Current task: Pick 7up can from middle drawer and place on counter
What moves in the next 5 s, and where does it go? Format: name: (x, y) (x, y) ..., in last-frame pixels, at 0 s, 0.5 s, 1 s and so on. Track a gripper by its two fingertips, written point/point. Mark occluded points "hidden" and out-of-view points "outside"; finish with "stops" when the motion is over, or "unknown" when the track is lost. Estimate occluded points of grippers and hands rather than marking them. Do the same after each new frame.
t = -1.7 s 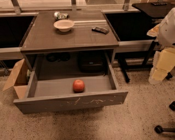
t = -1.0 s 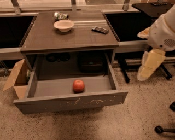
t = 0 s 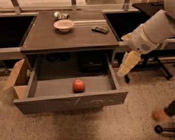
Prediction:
robot gripper: (119, 75)/(122, 39) (110, 79)/(113, 46) (102, 83)/(103, 54) (97, 83)/(99, 56) (93, 84)/(94, 57) (88, 84)/(89, 59) (84, 87)/(84, 61) (83, 90)/(82, 64) (80, 89)/(80, 68) (78, 89)/(77, 71) (78, 92)/(77, 72)

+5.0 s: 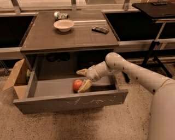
red apple: (79, 86) (79, 85) (80, 84) (81, 81) (87, 72) (89, 67) (90, 62) (89, 52) (86, 36) (83, 27) (82, 26)
robot gripper: (78, 92)/(77, 72) (78, 91)/(77, 75) (78, 90)/(76, 77) (79, 87)/(78, 75) (84, 79)/(83, 65) (86, 74)/(85, 60) (87, 70)/(86, 55) (86, 59)/(85, 44) (82, 44)/(82, 28) (78, 34)/(80, 20) (77, 31)/(80, 19)

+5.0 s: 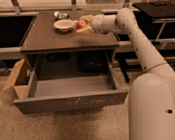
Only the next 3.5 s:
red apple: (82, 26) (82, 26) (81, 26) (81, 27) (82, 28) (83, 30) stops
robot gripper: (77, 31)/(80, 19) (76, 31)/(80, 19) (75, 31)/(81, 19) (74, 31)/(81, 20) (75, 31)/(83, 22) (75, 33)/(87, 21) (77, 36)/(94, 19) (80, 38)/(102, 16)

